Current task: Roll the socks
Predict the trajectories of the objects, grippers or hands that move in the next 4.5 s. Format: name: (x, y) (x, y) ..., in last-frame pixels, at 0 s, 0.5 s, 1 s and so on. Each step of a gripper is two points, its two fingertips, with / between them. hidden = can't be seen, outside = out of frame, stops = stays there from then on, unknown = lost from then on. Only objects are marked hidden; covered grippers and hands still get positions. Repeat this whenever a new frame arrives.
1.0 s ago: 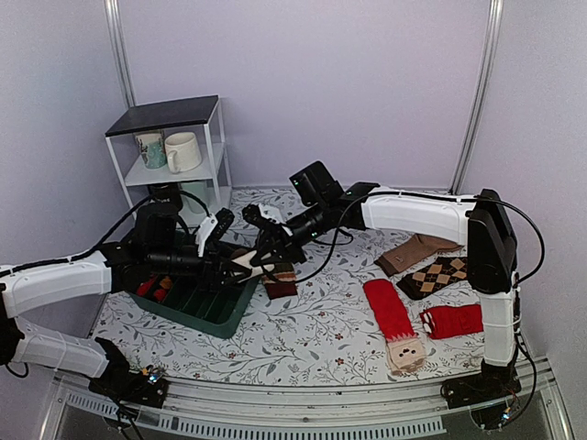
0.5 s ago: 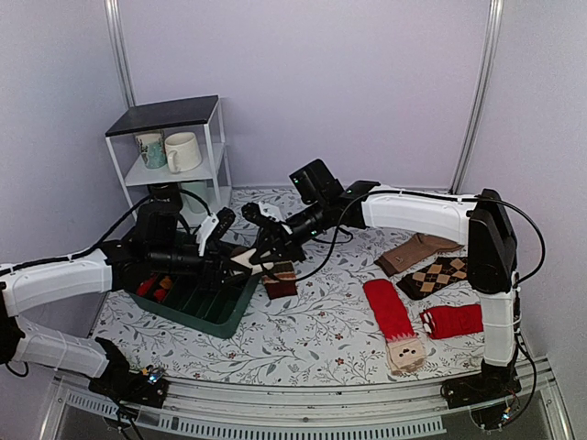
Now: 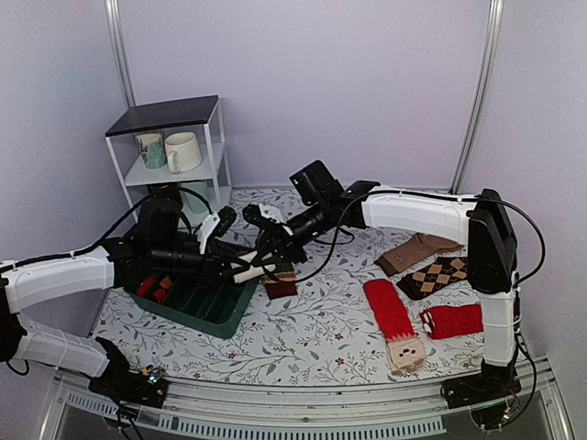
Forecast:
cream rolled sock: (250, 267) (247, 262) (227, 246) (202, 255) (202, 251) (206, 252) stops
robot's left gripper: (246, 262)/(248, 266) (245, 260)/(247, 263) (219, 244)/(222, 246) (195, 256)/(199, 257) (195, 252)/(199, 252) (200, 249)/(204, 250) (205, 259)/(209, 259) (202, 253)/(219, 256) (193, 242)/(224, 247) (176, 211)/(209, 215)
robot's right gripper: (254, 260)/(253, 256) (253, 259)/(252, 246) (277, 222)/(282, 206) (287, 233)/(291, 221) (289, 231)/(293, 218) (291, 237)/(295, 226) (293, 239)/(296, 228) (296, 245)/(299, 234) (297, 242)/(302, 230) (318, 214)/(339, 209)

